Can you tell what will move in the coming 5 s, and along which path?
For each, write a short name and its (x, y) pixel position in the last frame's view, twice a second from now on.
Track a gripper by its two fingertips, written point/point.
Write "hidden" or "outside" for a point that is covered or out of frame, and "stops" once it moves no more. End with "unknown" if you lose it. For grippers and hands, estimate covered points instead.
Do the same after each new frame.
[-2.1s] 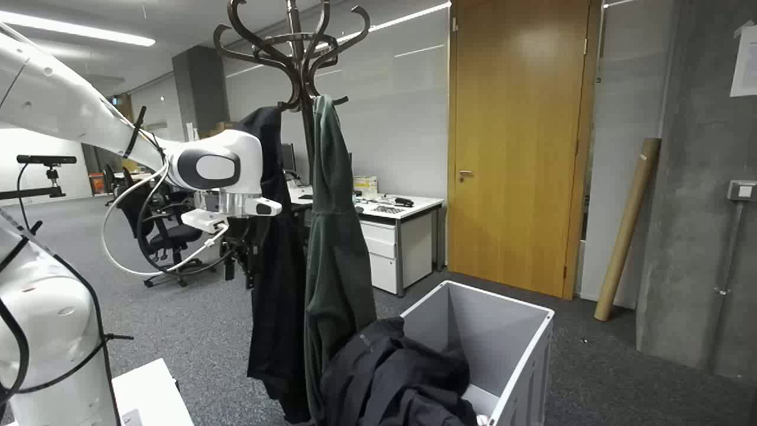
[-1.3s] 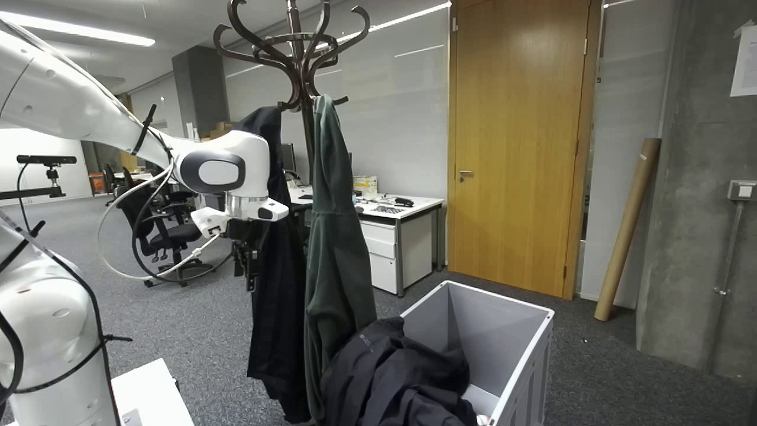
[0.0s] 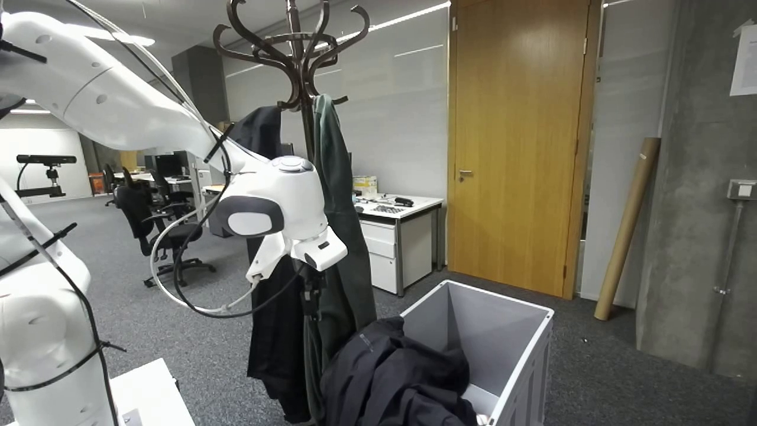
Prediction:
gripper: (318, 319)/(323, 289) (333, 337)/(338, 305) (360, 369)/(366, 333) (366, 374)/(371, 339) (358, 390)/(357, 354) (341, 417)/(335, 378) (353, 416)/(343, 379) (376, 422)/(356, 390) outside/(354, 398) outside/(355, 398) (383, 421)/(356, 395)

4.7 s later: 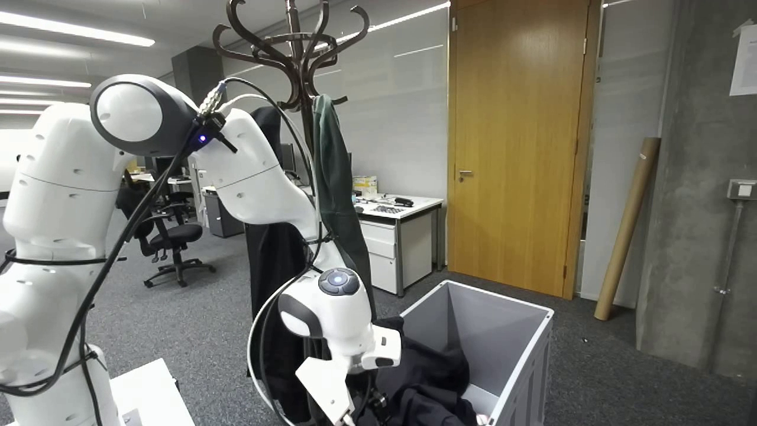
black jacket: (394, 382) (394, 382) (395, 382) (397, 382) (398, 382) (402, 374) (412, 359) (419, 350) (417, 356) (421, 368) (416, 383)
gripper: (382, 425)/(356, 398) (385, 421)/(358, 395) (396, 413)/(368, 391) (395, 405)/(378, 393) (396, 400)/(395, 399) (415, 345)/(415, 344) (439, 278)/(438, 277) (448, 242)/(447, 242) (451, 262)/(450, 261) (452, 282)/(441, 270) (446, 295)/(427, 275)

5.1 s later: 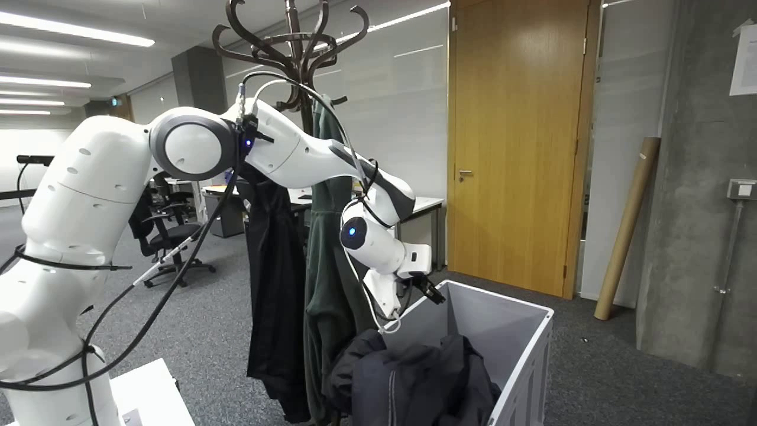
gripper: (442, 300)/(424, 280) (409, 353)/(395, 330) (390, 391)/(374, 366) outside/(355, 405) (389, 425)/(358, 404) (390, 418)/(360, 397) (392, 418)/(359, 400) outside/(355, 411) outside outside (386, 420)/(362, 408)

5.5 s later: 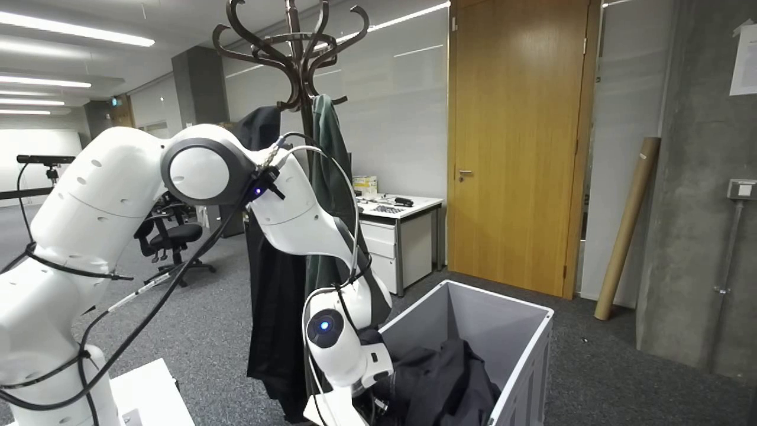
black jacket: (416, 388) (416, 388) (417, 388) (417, 389) (418, 390) (419, 392) (419, 391) (420, 390) (423, 373) (427, 359) (428, 349)
gripper: (375, 419)/(367, 415) (373, 417)/(369, 415) (366, 414)/(346, 402) (361, 407)/(334, 391) (381, 400)/(355, 387) (380, 398)/(367, 393) (374, 394)/(372, 393) (382, 381)/(380, 380) (411, 319)/(409, 318) (419, 281)/(417, 281) (416, 264)/(414, 264)

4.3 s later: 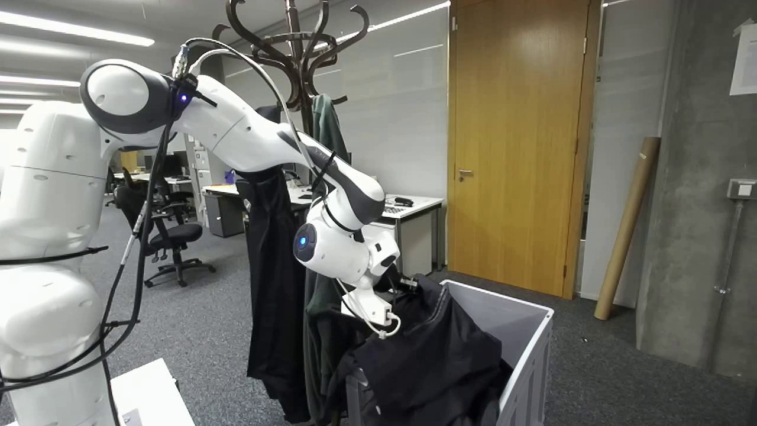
black jacket: (426, 363) (428, 354) (429, 343) (430, 333) (434, 335) (435, 336) (435, 336) (439, 334) (443, 334) (443, 348) (444, 371)
gripper: (418, 293)/(416, 293) (416, 274)/(414, 274) (416, 250)/(414, 250) (425, 233)/(423, 232) (430, 241)/(428, 240) (431, 242)/(429, 242) (431, 242)/(429, 242) (438, 246)/(436, 246) (444, 235)/(442, 235) (445, 239)/(440, 238) (452, 228)/(432, 226)

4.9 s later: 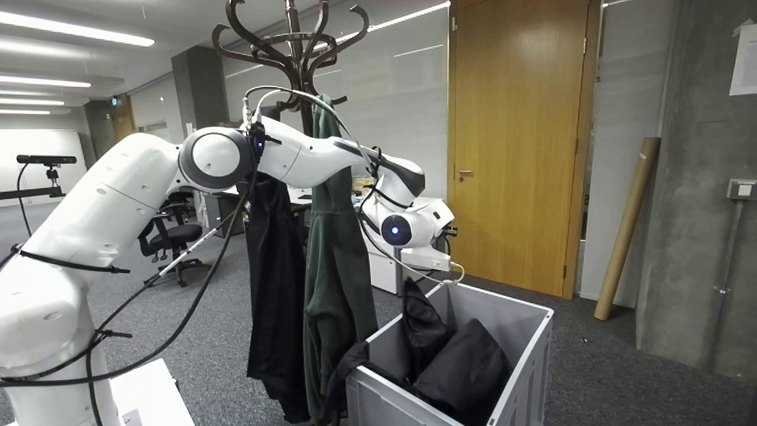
gripper: (451, 231)/(434, 229) (452, 230)/(426, 228) (455, 239)/(429, 240) (460, 252)/(433, 254) (462, 254)/(433, 257) (442, 256)/(413, 257) (419, 265)/(389, 265) (410, 262)/(381, 262) (402, 271)/(373, 270) (389, 293)/(362, 291) (388, 303)/(365, 297)

